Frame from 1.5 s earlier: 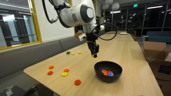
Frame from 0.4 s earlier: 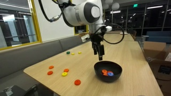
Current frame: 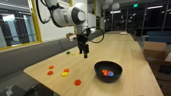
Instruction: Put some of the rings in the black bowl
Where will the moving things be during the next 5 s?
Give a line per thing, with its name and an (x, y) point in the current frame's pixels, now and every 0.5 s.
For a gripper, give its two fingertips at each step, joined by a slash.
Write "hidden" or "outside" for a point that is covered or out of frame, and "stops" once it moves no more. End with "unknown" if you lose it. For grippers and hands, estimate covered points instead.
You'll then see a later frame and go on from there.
gripper: (86, 58)/(81, 54) (71, 58)/(65, 56) (66, 61)/(59, 60) (63, 62)/(55, 62) (60, 66)/(51, 65) (57, 67)/(49, 66) (57, 68)/(48, 66) (58, 68)/(49, 67) (57, 68)/(49, 67) (57, 68)/(49, 67) (55, 67)/(51, 67)

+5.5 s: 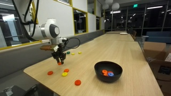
orange ring: (60, 63) (79, 57) (89, 62) (97, 68) (106, 74) stops
gripper: (63, 64)/(59, 63) (82, 57)/(78, 56) (100, 57)/(96, 56) (107, 61)/(102, 57) (100, 60)/(92, 56) (79, 59)/(73, 56) (68, 63)/(63, 60) (66, 68)/(60, 66) (70, 70)/(62, 68) (70, 70)/(61, 69) (72, 70)/(64, 67)

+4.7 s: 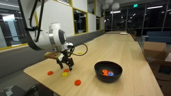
orange ring: (66, 70) (66, 70) (66, 70) (66, 70) (66, 70) (66, 70) (66, 70) (66, 70) (67, 71) (75, 66) (87, 61)
gripper: (71, 70)/(62, 68) (70, 71)/(63, 68) (69, 72)/(62, 68) (70, 72)/(63, 68) (70, 72)/(63, 68) (69, 72)/(62, 68) (69, 72)/(62, 68) (69, 72)/(64, 69) (69, 72)/(66, 70) (76, 68)/(72, 66) (91, 61)/(86, 59)

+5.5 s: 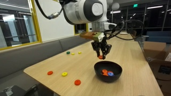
orange ring: (101, 57) (101, 70) (101, 72) stops
gripper: (104, 59)/(99, 57) (107, 61)/(98, 56) (91, 61)/(85, 55) (77, 61)/(72, 56) (71, 62)/(65, 59) (69, 65)/(61, 63) (69, 66)/(59, 66) (64, 66)/(54, 67) (57, 69)/(47, 68) (59, 71)/(50, 69) (57, 72)/(48, 69)

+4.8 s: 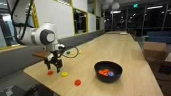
red ring: (50, 73) (50, 73) (50, 73) (50, 73) (51, 73) (57, 70) (75, 63) (88, 59) (98, 57) (97, 61) (98, 61)
gripper: (58, 72)/(50, 69) (55, 73)/(47, 70) (54, 73)/(46, 71) (54, 74)/(47, 72) (53, 73)/(50, 72) (58, 71)/(55, 70) (77, 64)/(74, 62) (95, 59)/(92, 57) (100, 58)/(98, 56) (99, 64)/(98, 61) (99, 63)/(99, 60)

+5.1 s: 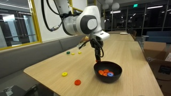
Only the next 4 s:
red ring: (98, 61) (100, 64) (103, 72) (104, 73) stops
gripper: (99, 63)/(99, 60) (102, 65)/(102, 62) (101, 69)/(102, 63) (93, 62)/(94, 55) (82, 49)/(80, 45) (69, 34)/(64, 35) (71, 31)/(61, 34) (74, 31)/(62, 33) (74, 31)/(63, 34)

